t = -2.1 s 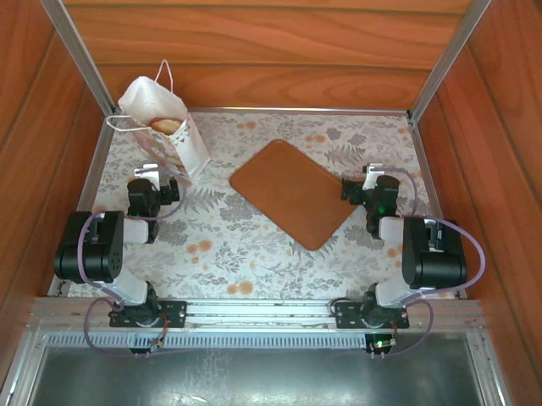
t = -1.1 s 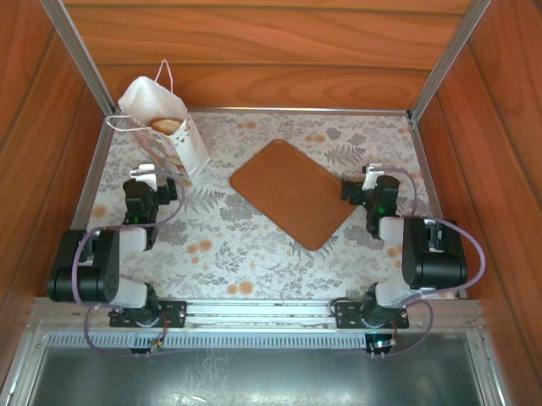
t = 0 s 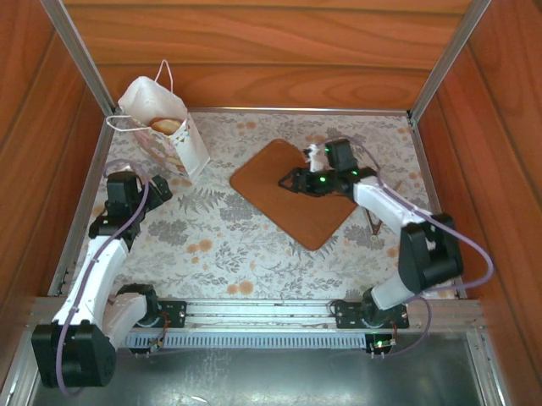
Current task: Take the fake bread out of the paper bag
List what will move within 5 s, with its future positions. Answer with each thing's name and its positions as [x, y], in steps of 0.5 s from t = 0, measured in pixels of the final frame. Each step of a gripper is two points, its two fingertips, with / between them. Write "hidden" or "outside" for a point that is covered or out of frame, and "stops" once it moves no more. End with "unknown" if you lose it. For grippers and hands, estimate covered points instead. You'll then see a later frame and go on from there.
printed paper bag: [165, 131] [165, 131] [165, 131] [165, 131] [165, 131] [165, 131] [165, 131] [165, 131] [165, 131] [165, 131] [165, 146]
oval bread roll: [166, 129] [166, 129] [166, 129] [166, 129] [166, 129] [166, 129] [166, 129] [166, 129] [166, 129] [165, 129] [169, 142]
robot's left gripper: [138, 195]/[165, 181] [135, 195]/[163, 181] [131, 197]/[160, 183] [129, 197]/[158, 182] [129, 197]/[158, 183] [127, 192]/[157, 178] [124, 177]/[151, 161] [99, 146]/[113, 125] [116, 136]/[124, 114] [123, 124]/[123, 124] [115, 107]/[115, 107]
robot's right gripper: [279, 184]/[292, 188] [243, 200]/[255, 195] [247, 209]/[252, 203] [254, 210]/[256, 207] [267, 229]/[268, 228] [276, 243]/[276, 242] [278, 248]/[279, 235] [254, 210]/[263, 191] [233, 191]/[246, 176] [229, 186]/[244, 171] [237, 175]/[253, 167]

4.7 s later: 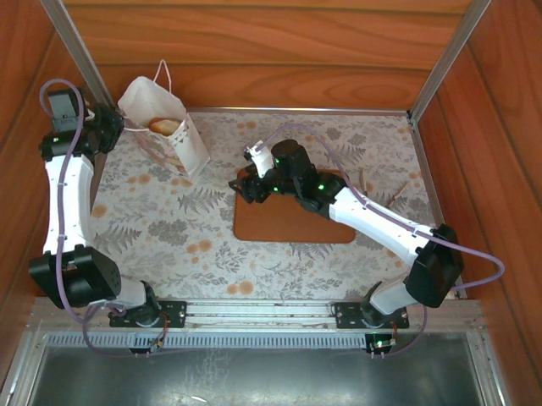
printed paper bag: [164, 131] [166, 155] [168, 180] [167, 189] [168, 190] [190, 184] [177, 181] [161, 186] [158, 193] stops
oval bread roll: [165, 129] [172, 151] [179, 174] [180, 184] [182, 185] [202, 184] [190, 186] [173, 190] [169, 195] stops
bread slice: hidden hidden [177, 173] [176, 174] [177, 175] [200, 173] [189, 173] [177, 173] hidden hidden hidden
robot's left gripper: [121, 120]/[121, 120] [115, 106]/[116, 106] [159, 137]/[159, 137] [162, 141]/[163, 141] [165, 140]/[165, 140] [194, 126]/[194, 126] [203, 156]/[203, 156] [161, 164]/[161, 164] [190, 171]/[191, 171] stops
robot's right gripper: [230, 185]/[246, 171] [237, 167]/[252, 162] [230, 171]/[243, 174] [241, 149]/[256, 159] [238, 174]/[239, 175] [252, 174]/[252, 174] [238, 209]/[238, 209] [204, 205]/[209, 208] [261, 175]/[282, 181] [361, 194]/[388, 211] [363, 207]/[390, 221]

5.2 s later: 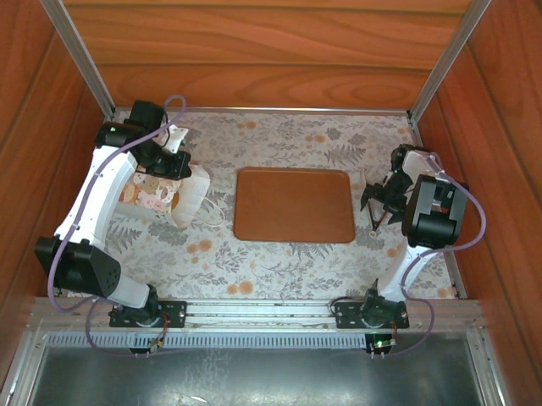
tongs with white tips: [379, 201] [379, 201] [379, 201] [379, 201] [379, 201] [381, 193] [380, 183] [361, 176] [323, 174] [284, 184] [251, 198]
robot's right gripper: [362, 211]/[388, 223] [363, 210]/[387, 220] [364, 209]/[387, 217] [364, 210]/[388, 217] [366, 210]/[385, 216] [368, 207]/[382, 211] [370, 201]/[383, 205] [361, 181]/[373, 185] [318, 181]/[329, 183] [276, 194]/[285, 194] [239, 216]/[247, 216]

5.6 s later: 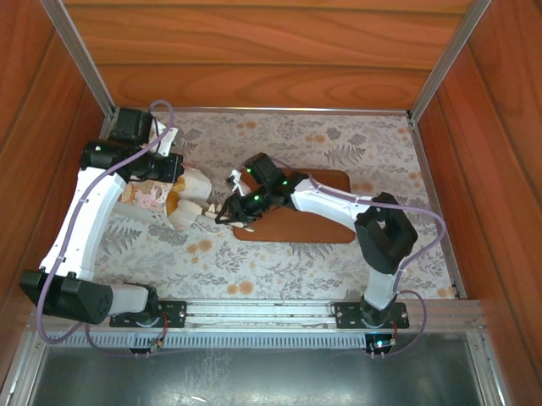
tongs with white tips: [213, 216] [201, 214] [194, 213] [188, 211] [196, 212] [210, 208] [211, 207] [217, 208] [234, 208] [255, 209] [290, 212]
oval bread roll: [170, 196] [170, 196] [169, 195] [168, 193] [172, 194] [179, 196] [180, 195] [185, 196] [201, 195] [222, 195] [264, 202]
robot's right gripper: [217, 223]/[224, 223] [202, 223]/[210, 225] [198, 222]/[206, 226] [193, 218]/[200, 223] [199, 218]/[206, 221] [212, 214]/[219, 215] [213, 212]/[219, 213] [219, 214]/[225, 215] [229, 214]/[235, 215] [256, 216]/[262, 217] [308, 215]/[316, 217]

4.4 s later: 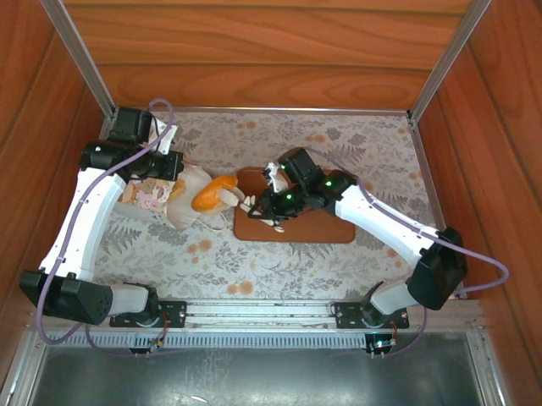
tongs with white tips: [248, 208] [283, 212] [318, 215] [332, 213] [329, 213] [330, 210] [331, 207] [333, 204] [340, 198] [343, 194] [341, 186]
oval bread roll: [214, 194] [256, 201] [297, 208] [312, 209] [312, 206] [313, 204] [315, 202] [317, 200] [324, 196] [329, 194] [330, 193]
robot's right gripper: [250, 216]/[256, 216] [298, 214]/[305, 216] [330, 222]/[337, 225] [328, 215]/[338, 218] [324, 211]/[338, 216] [321, 212]/[335, 219] [319, 216]/[332, 222] [326, 209]/[338, 211] [341, 205]/[352, 205] [345, 204]/[358, 203] [346, 193]/[361, 193]

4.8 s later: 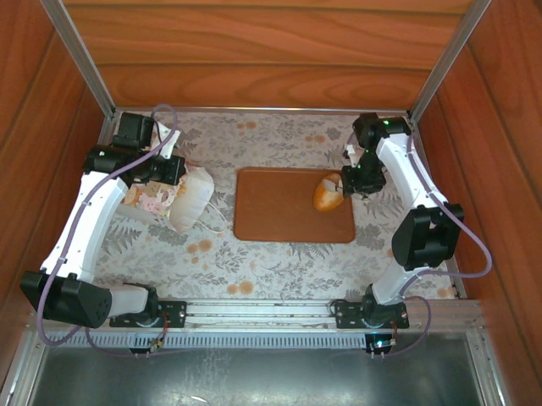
tongs with white tips: [343, 189] [337, 183] [325, 195] [326, 195] [278, 190] [233, 201] [213, 198] [200, 194] [195, 193] [192, 193] [207, 197]
robot's right gripper: [345, 197]/[361, 195] [334, 187]/[345, 189] [321, 201]/[330, 204] [324, 204]/[334, 207] [279, 194]/[287, 196] [231, 209]/[239, 212] [215, 205]/[223, 209] [202, 202]/[210, 207] [198, 204]/[206, 209] [196, 203]/[202, 207] [207, 206]/[211, 208]

